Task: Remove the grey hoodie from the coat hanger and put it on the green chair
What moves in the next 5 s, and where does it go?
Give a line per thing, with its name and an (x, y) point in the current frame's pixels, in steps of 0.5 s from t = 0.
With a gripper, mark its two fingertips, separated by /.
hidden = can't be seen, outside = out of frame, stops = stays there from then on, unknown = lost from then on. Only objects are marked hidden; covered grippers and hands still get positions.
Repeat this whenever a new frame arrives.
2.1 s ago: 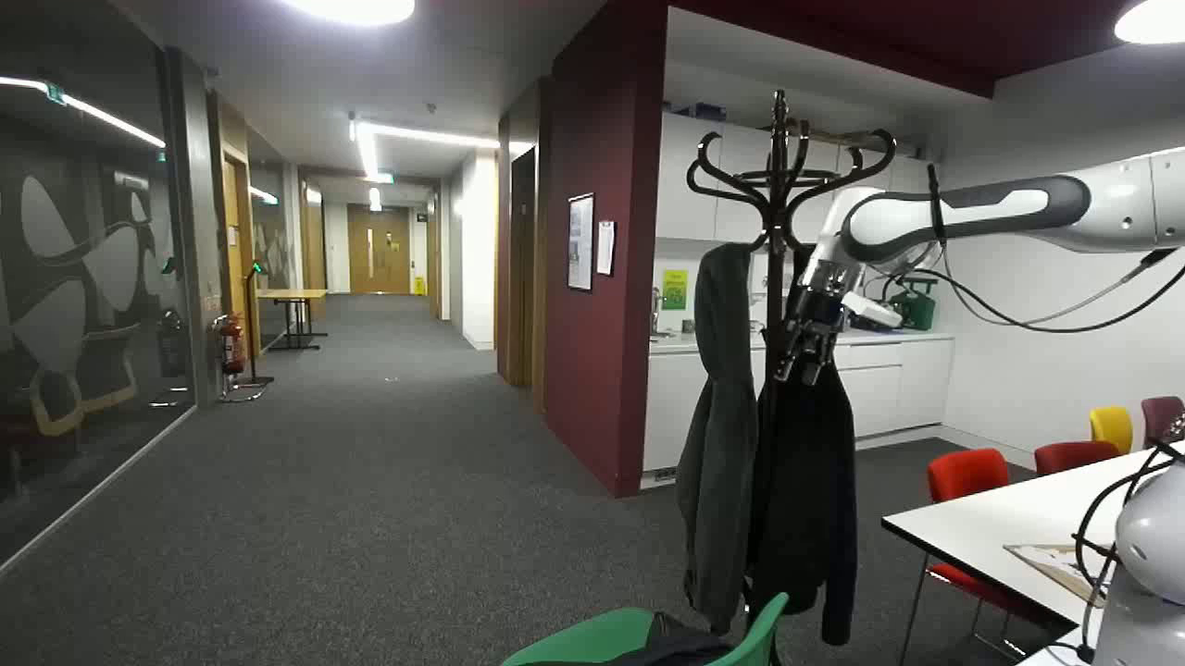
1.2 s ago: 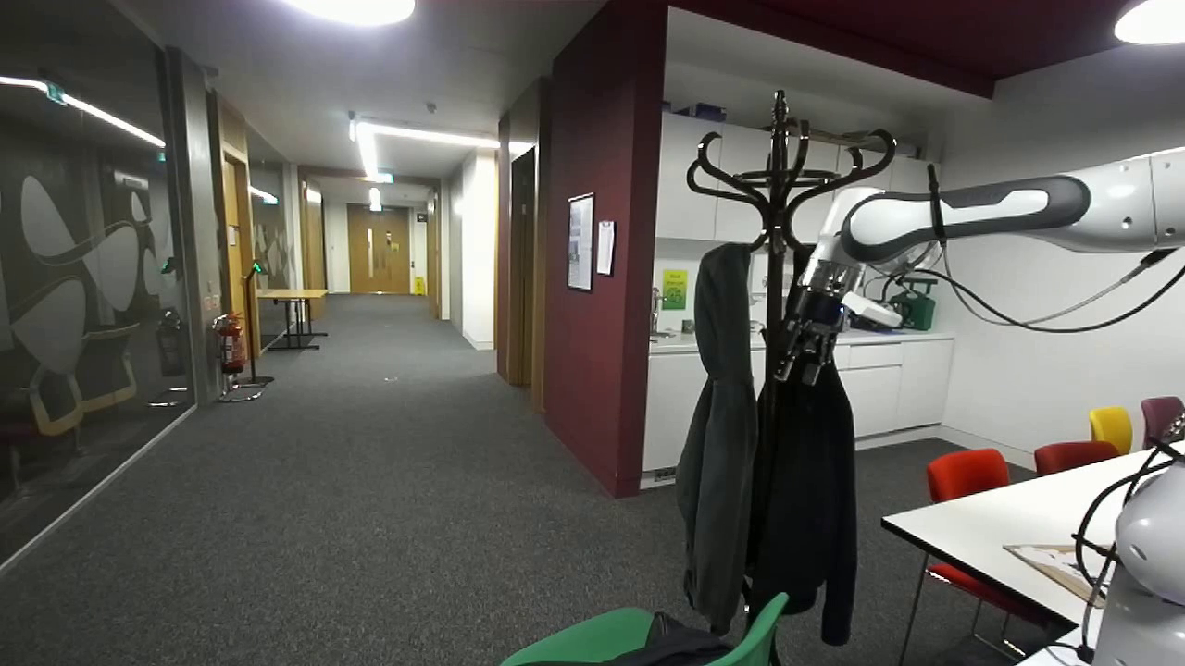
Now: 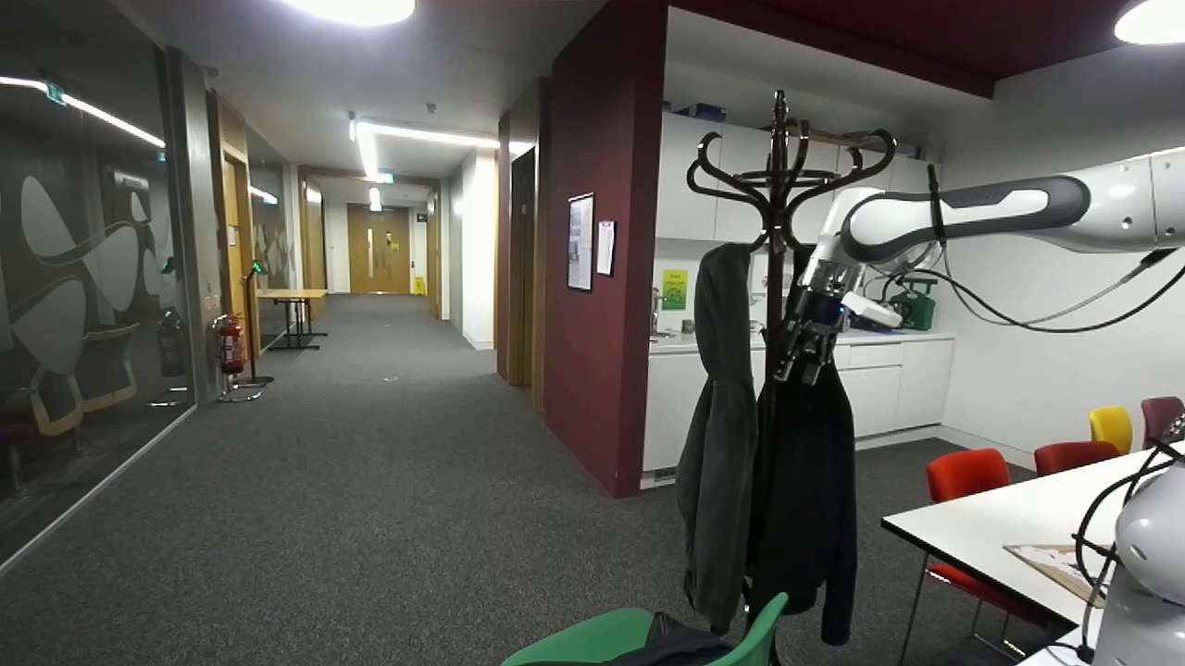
gripper: (806, 383)/(780, 380) (806, 383)/(780, 380) (806, 383)/(780, 380) (806, 383)/(780, 380) (814, 378)/(788, 377) (818, 357)/(790, 363) (800, 349)/(771, 356) (797, 338)/(766, 346) (808, 327)/(774, 337) (797, 318)/(763, 327) (781, 317)/(747, 317)

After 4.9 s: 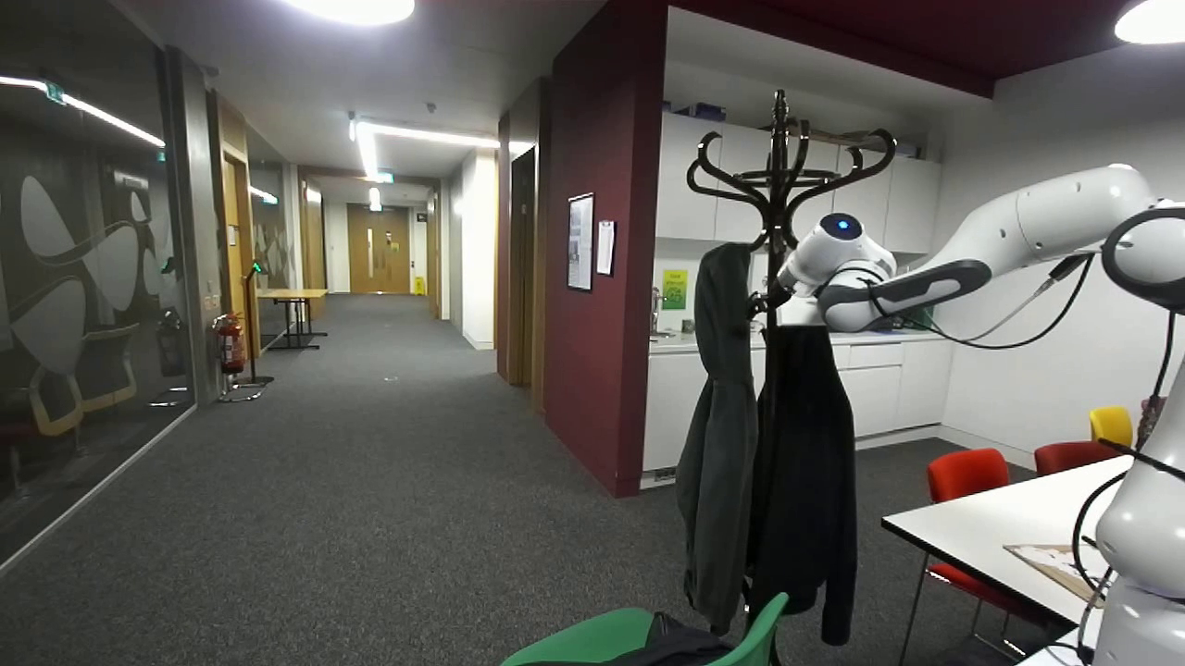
grey hoodie: (718, 440) (718, 440) (718, 440) (718, 440) (718, 440) (718, 440) (718, 440) (717, 439) (706, 447) (693, 458) (680, 468)
gripper: (782, 317)/(749, 318) (779, 315)/(745, 314) (771, 311)/(738, 312) (769, 311)/(736, 313) (761, 310)/(730, 312) (753, 313)/(729, 316) (741, 310)/(736, 310) (730, 293)/(729, 293) (714, 278)/(713, 279) (698, 282)/(696, 282) (684, 291)/(683, 291)

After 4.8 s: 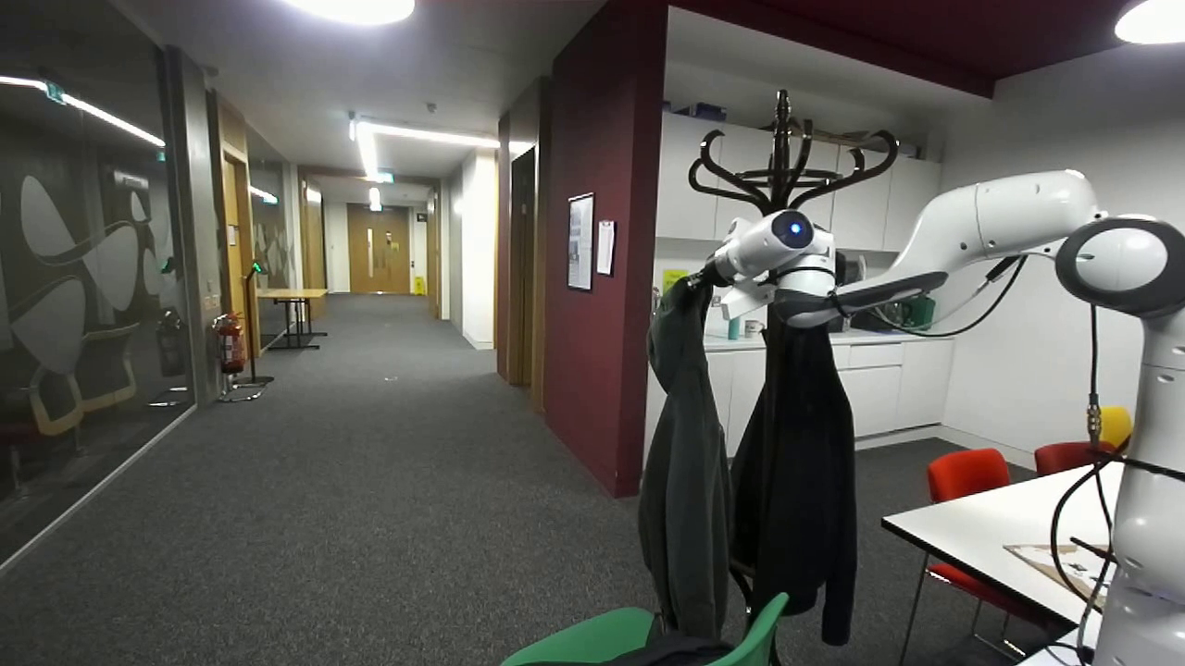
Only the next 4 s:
grey hoodie: (685, 464) (671, 475) (660, 485) (638, 525) (619, 614) (615, 640) stops
gripper: (689, 287)/(688, 287) (670, 299)/(669, 299) (648, 318)/(647, 318) (639, 326)/(630, 329) (648, 319)/(625, 326) (677, 309)/(649, 317) (725, 308)/(695, 319) (764, 356)/(731, 358) (789, 392)/(755, 393)

